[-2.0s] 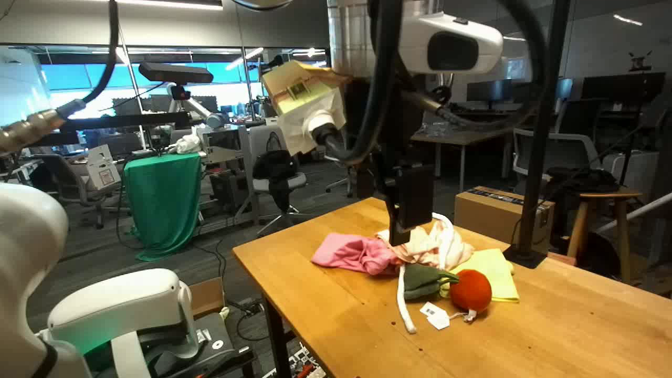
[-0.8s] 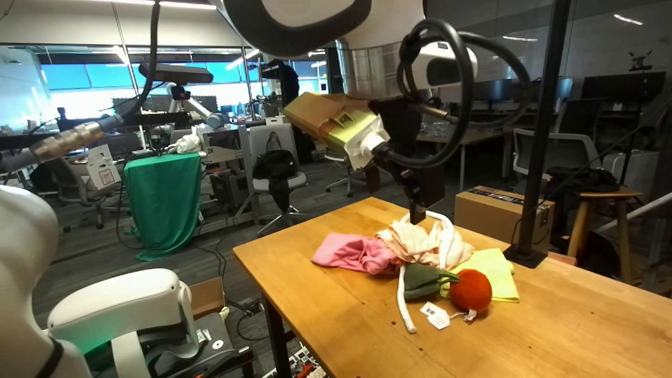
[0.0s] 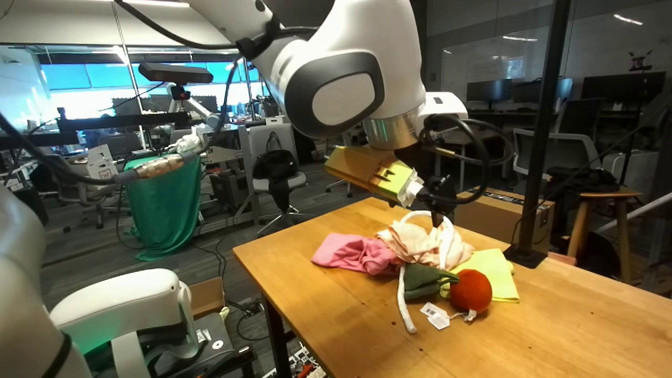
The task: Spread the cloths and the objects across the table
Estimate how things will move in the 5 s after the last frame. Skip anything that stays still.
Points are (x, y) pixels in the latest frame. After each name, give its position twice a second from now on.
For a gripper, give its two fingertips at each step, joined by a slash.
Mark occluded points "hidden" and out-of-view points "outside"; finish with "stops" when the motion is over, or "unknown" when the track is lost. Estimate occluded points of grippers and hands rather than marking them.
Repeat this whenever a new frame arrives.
gripper: (437, 223)/(396, 206) (455, 245)/(415, 227) (463, 263)/(424, 243) (462, 272)/(426, 250) (471, 281)/(435, 258) (480, 289)/(445, 264) (491, 300)/(456, 273) (495, 298)/(460, 273) (499, 303)/(463, 278) (503, 305)/(466, 280) (492, 306)/(469, 289)

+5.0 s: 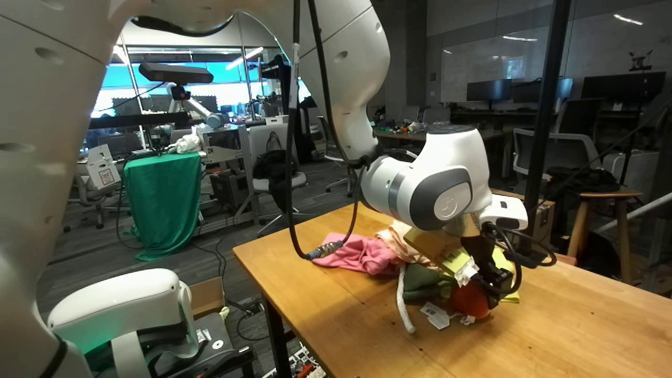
red plush radish with green leaves: (449, 291) (449, 287) (462, 275) (481, 249) (503, 256) (543, 285) (589, 318) (635, 350) (653, 375) hidden hidden
gripper: (492, 306)/(469, 289) (482, 299)/(475, 293) (495, 280)/(489, 275) (512, 251)/(506, 246) (528, 251)/(521, 246) (615, 297)/(604, 290) outside outside outside outside outside

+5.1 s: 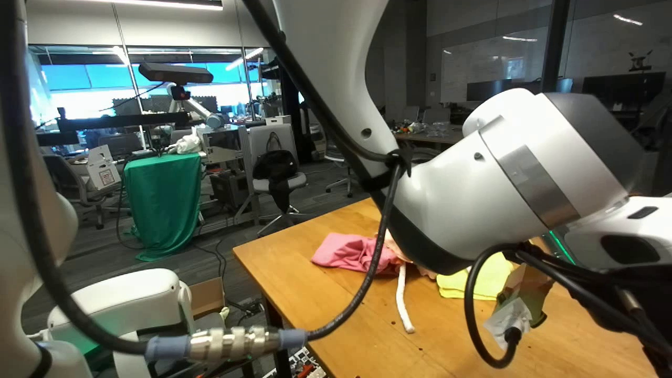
gripper: outside outside/(576, 344) (505, 345)/(475, 305) (453, 310)/(423, 276) (436, 290)/(403, 259) (409, 269)/(378, 243) (387, 247)/(362, 223) (374, 249)/(354, 227) (372, 256)/(353, 235) (377, 259)/(358, 239) (384, 264)/(365, 245)

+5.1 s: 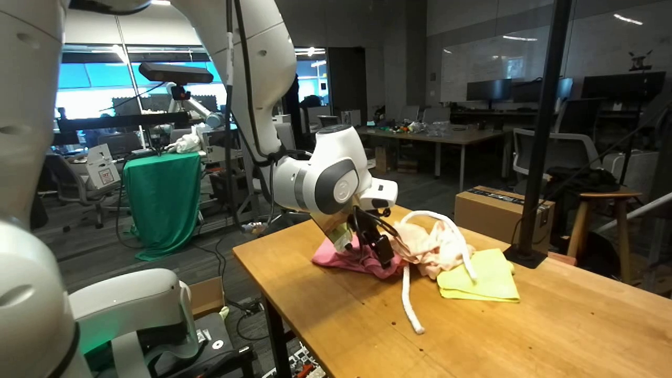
pink cloth: (358, 255) (359, 257) (363, 257) (375, 252) (381, 251) (368, 266) stops
white rope: (432, 261) (432, 262) (435, 262) (441, 265) (447, 270) stops
gripper: (385, 265)/(366, 247) (383, 262)/(373, 253) (380, 258)/(379, 257) (401, 242)/(399, 241) (435, 205)/(433, 203) (465, 179)/(463, 177) (435, 204)/(425, 195) (409, 229)/(390, 207) (406, 244)/(385, 220) (403, 257)/(381, 234) (400, 271)/(376, 250)

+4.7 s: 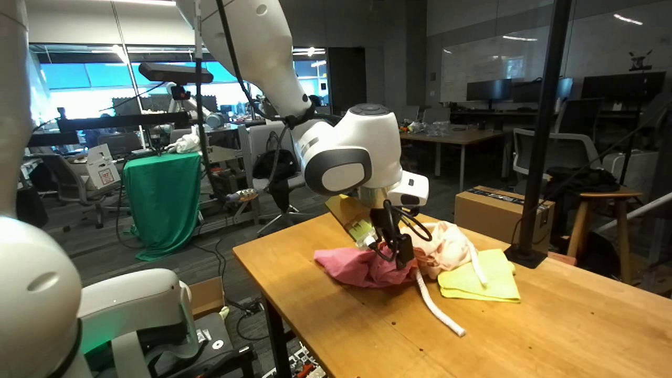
pink cloth: (368, 266) (368, 267) (368, 267) (373, 269) (392, 257) (414, 241) (436, 218) (476, 183) (573, 175) (608, 188) (616, 207)
gripper: (400, 266)/(378, 243) (400, 275)/(376, 254) (399, 277)/(375, 260) (401, 275)/(391, 267) (413, 249)/(410, 247) (425, 221)/(421, 219) (447, 184)/(443, 182) (484, 134)/(480, 133) (579, 118)/(572, 116) outside (601, 157)/(596, 154)

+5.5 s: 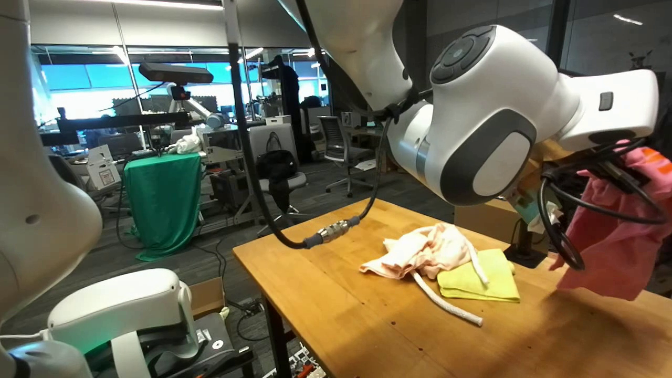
pink cloth: (624, 225) (641, 245) (637, 302) (633, 322) stops
gripper: (627, 183)/(621, 179) (656, 199)/(649, 195) outside/(645, 198) (648, 239)/(594, 203) (525, 221)/(490, 193) (502, 244)/(463, 213) (464, 249)/(429, 222) (444, 241)/(411, 218) (430, 246)/(399, 226) (417, 252)/(387, 233) (425, 251)/(394, 237)

